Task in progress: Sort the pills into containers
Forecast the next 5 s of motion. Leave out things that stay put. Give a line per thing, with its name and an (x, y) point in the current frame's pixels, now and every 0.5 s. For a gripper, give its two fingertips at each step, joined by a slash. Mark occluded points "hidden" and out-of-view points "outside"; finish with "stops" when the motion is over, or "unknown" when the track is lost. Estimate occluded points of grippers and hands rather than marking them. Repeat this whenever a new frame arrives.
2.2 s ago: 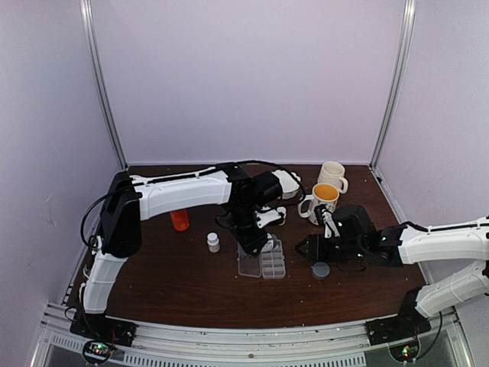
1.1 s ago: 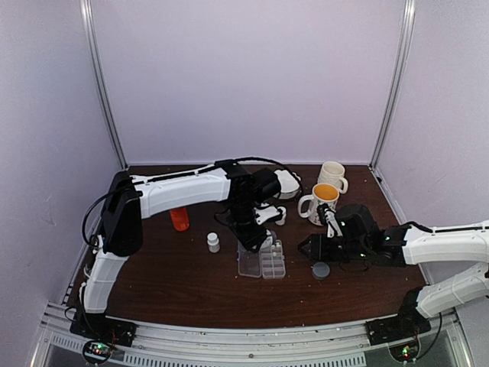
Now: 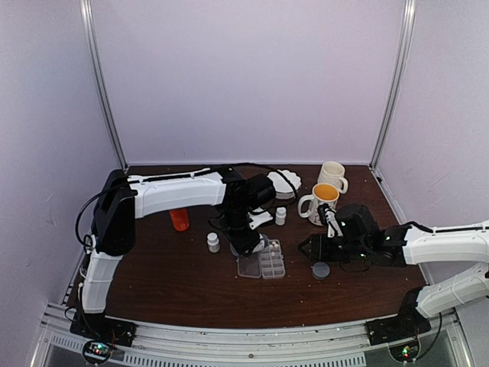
gray pill bottle with orange and white label: (249, 245) (248, 244) (249, 244) (248, 245) (248, 244) (248, 244) (247, 245) (246, 245) (245, 245) (240, 244) (226, 210)
robot's left gripper: (237, 243)/(247, 255) (237, 242)/(247, 254) (238, 243)/(248, 254) (236, 243)/(246, 255) (236, 243)/(246, 254) (237, 242)/(247, 254) (236, 244)/(246, 256) (235, 239)/(245, 250) (233, 243)/(244, 254) (226, 250)/(235, 265) (222, 207)/(233, 223)
robot's right gripper: (299, 248)/(311, 249) (299, 249)/(310, 249) (299, 249)/(310, 249) (299, 249)/(311, 249) (299, 250)/(311, 250) (300, 252)/(312, 252) (301, 254)/(319, 253) (305, 267)/(326, 260) (309, 271)/(329, 263) stops

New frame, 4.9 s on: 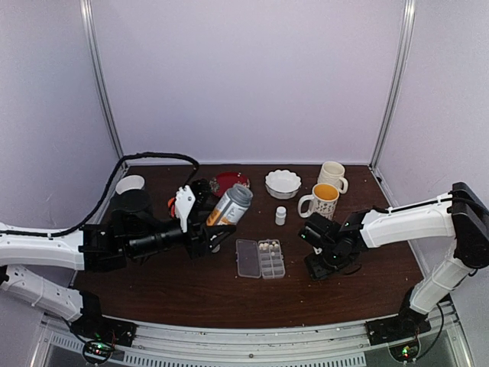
gray pill bottle with orange and white label: (228, 209) (208, 217) (205, 225) (209, 234) (220, 242) (229, 246) (238, 251) (244, 256) (244, 256) (245, 255) (240, 245)
gray bottle cap: (320, 270) (320, 270) (320, 270) (309, 261) (286, 247) (277, 245) (269, 244) (263, 245) (261, 243) (263, 240) (261, 236)
robot's left gripper: (223, 210)/(234, 226) (204, 216)/(215, 234) (200, 224)/(209, 245) (203, 226)/(211, 247) (226, 237)/(231, 259) (240, 243)/(243, 264) (243, 241)/(246, 263) (243, 254)/(245, 274) (243, 259)/(240, 274) (246, 259)/(240, 273) (231, 236)/(235, 256)
robot's right gripper: (311, 272)/(328, 265) (311, 271)/(330, 263) (310, 272)/(331, 264) (310, 273)/(325, 268) (277, 243)/(284, 242) (273, 233)/(274, 232) (265, 236)/(268, 232) (261, 255)/(267, 244) (260, 256)/(260, 238) (265, 256)/(261, 234) (249, 235)/(259, 229)

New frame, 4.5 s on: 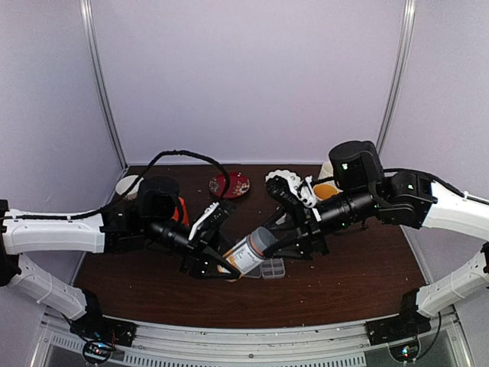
gray pill bottle with orange and white label: (245, 255) (240, 244) (241, 227) (241, 228) (239, 232) (240, 234) (240, 237) (241, 242) (245, 245) (249, 248) (255, 252)
gray bottle cap: (263, 240) (261, 235) (262, 222) (261, 221) (258, 225) (257, 224) (256, 227) (257, 231) (262, 234) (267, 238) (274, 242)
robot's left gripper: (245, 258)/(240, 272) (231, 235)/(235, 255) (237, 219)/(242, 241) (238, 220)/(243, 243) (233, 225)/(238, 248) (237, 230)/(241, 252) (236, 237)/(239, 259) (239, 241)/(242, 262) (243, 246)/(246, 266) (246, 247)/(248, 267) (253, 251)/(253, 272)
robot's right gripper: (264, 255)/(261, 233) (249, 235)/(260, 231) (253, 234)/(275, 239) (277, 226)/(292, 220) (298, 203)/(307, 219) (285, 223)/(298, 215) (280, 229)/(296, 217) (271, 228)/(288, 214) (264, 243)/(279, 223) (273, 246)/(284, 224) (275, 258)/(279, 230)

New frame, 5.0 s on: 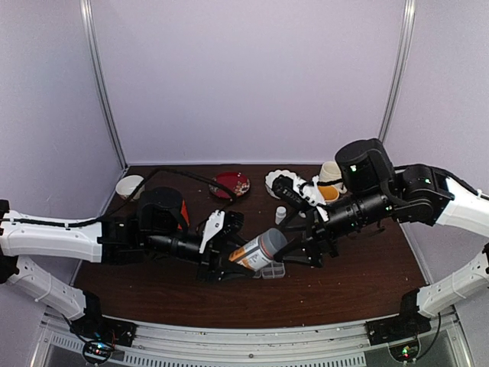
gray pill bottle with orange and white label: (256, 252) (259, 260) (260, 262) (256, 260) (252, 238) (257, 212) (262, 211) (261, 226) (258, 244) (258, 252) (258, 253)
gray bottle cap: (274, 242) (277, 251) (279, 255) (276, 252) (272, 234) (275, 215) (277, 219) (274, 229) (266, 236) (265, 241) (265, 243)
robot's left gripper: (254, 252)/(253, 272) (257, 262)/(255, 282) (257, 262)/(255, 282) (254, 261)/(253, 281) (241, 230)/(244, 252) (248, 192)/(251, 210) (254, 189)/(257, 202) (256, 205)/(260, 225) (256, 247)/(254, 269) (258, 257)/(255, 276) (259, 259)/(254, 278)
robot's right gripper: (275, 259)/(278, 230) (280, 270)/(278, 233) (279, 271)/(277, 235) (275, 266)/(276, 245) (260, 238)/(272, 235) (268, 206)/(276, 218) (284, 196)/(288, 222) (309, 172)/(325, 184) (304, 241)/(308, 207) (274, 251)/(278, 214) (258, 255)/(260, 231)

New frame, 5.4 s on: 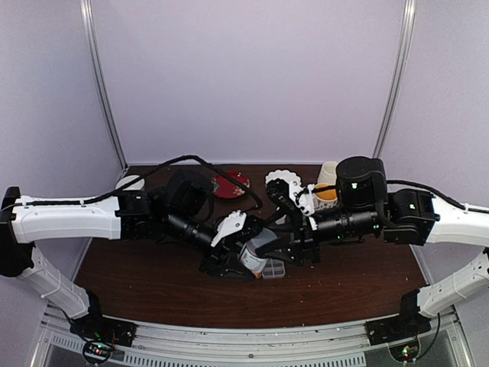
gray pill bottle with orange and white label: (256, 252) (255, 247) (248, 233) (250, 239) (251, 245) (251, 248) (251, 248) (248, 251) (293, 243) (337, 236) (339, 234)
gray bottle cap: (264, 241) (273, 236) (268, 225) (268, 232) (269, 238) (270, 242) (269, 242) (265, 242) (305, 232) (343, 223) (343, 222)
robot's left gripper: (258, 257)/(254, 276) (252, 245)/(249, 265) (242, 231)/(246, 250) (239, 234)/(242, 253) (244, 244)/(242, 263) (245, 248)/(242, 267) (244, 248)/(242, 267) (243, 251)/(240, 269) (227, 227)/(234, 260) (193, 214)/(217, 233) (182, 224)/(209, 240)
robot's right gripper: (258, 251)/(260, 229) (269, 242)/(275, 225) (270, 230)/(282, 229) (281, 237)/(295, 224) (275, 244)/(274, 205) (275, 258)/(270, 226) (269, 256)/(266, 234) (262, 256)/(264, 237) (302, 248)/(310, 235) (337, 237)/(350, 229) (332, 229)/(356, 214)

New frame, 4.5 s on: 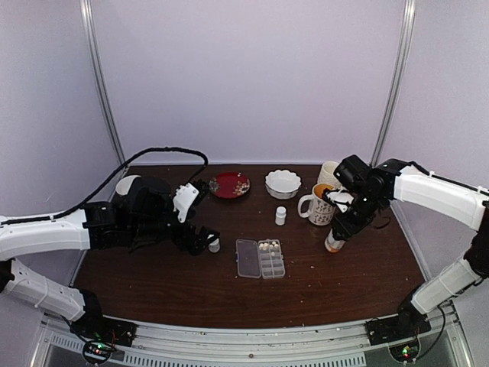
robot's left gripper: (195, 214)/(218, 234) (183, 224)/(209, 240) (189, 225)/(212, 236) (203, 235)/(220, 242) (202, 232)/(218, 238) (204, 231)/(217, 236) (206, 229)/(221, 236) (194, 221)/(210, 228) (192, 206)/(207, 212) (194, 203)/(208, 209) (195, 203)/(208, 209)
robot's right gripper: (337, 236)/(349, 227) (332, 232)/(356, 217) (331, 190)/(360, 183) (323, 194)/(350, 190) (316, 195)/(342, 190) (311, 197)/(337, 191) (293, 195)/(313, 190) (269, 201)/(285, 196) (275, 207)/(288, 202) (278, 214)/(290, 210) (277, 210)/(285, 207)

